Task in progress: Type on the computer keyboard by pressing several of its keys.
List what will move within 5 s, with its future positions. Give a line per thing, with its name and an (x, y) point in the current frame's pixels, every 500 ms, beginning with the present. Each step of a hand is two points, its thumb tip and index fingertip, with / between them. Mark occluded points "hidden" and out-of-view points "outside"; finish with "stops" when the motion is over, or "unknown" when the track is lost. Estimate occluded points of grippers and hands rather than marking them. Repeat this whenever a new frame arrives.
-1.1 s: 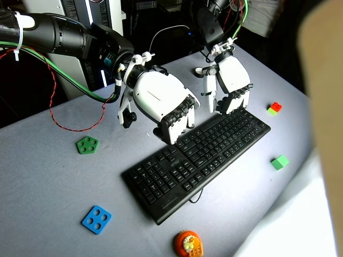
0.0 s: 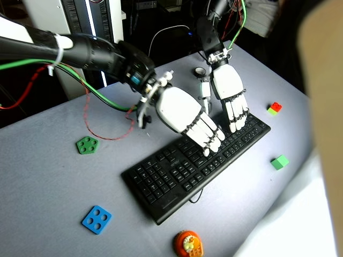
left white robot hand: (199, 121)/(222, 139) (202, 123)/(223, 140) (205, 124)/(223, 142) (207, 126)/(223, 147) (210, 130)/(228, 153) (207, 130)/(227, 152) (203, 128)/(224, 150) (200, 127)/(220, 148) (200, 127)/(219, 147) (199, 124)/(219, 145) (197, 120)/(212, 137)
right white robot hand: (207, 113)/(233, 132) (208, 114)/(232, 131) (209, 114)/(232, 131) (209, 113)/(230, 130) (212, 112)/(230, 130) (210, 113)/(231, 134) (207, 114)/(231, 139) (212, 118)/(232, 142) (210, 116)/(232, 142) (206, 114)/(237, 138) (213, 110)/(238, 123)

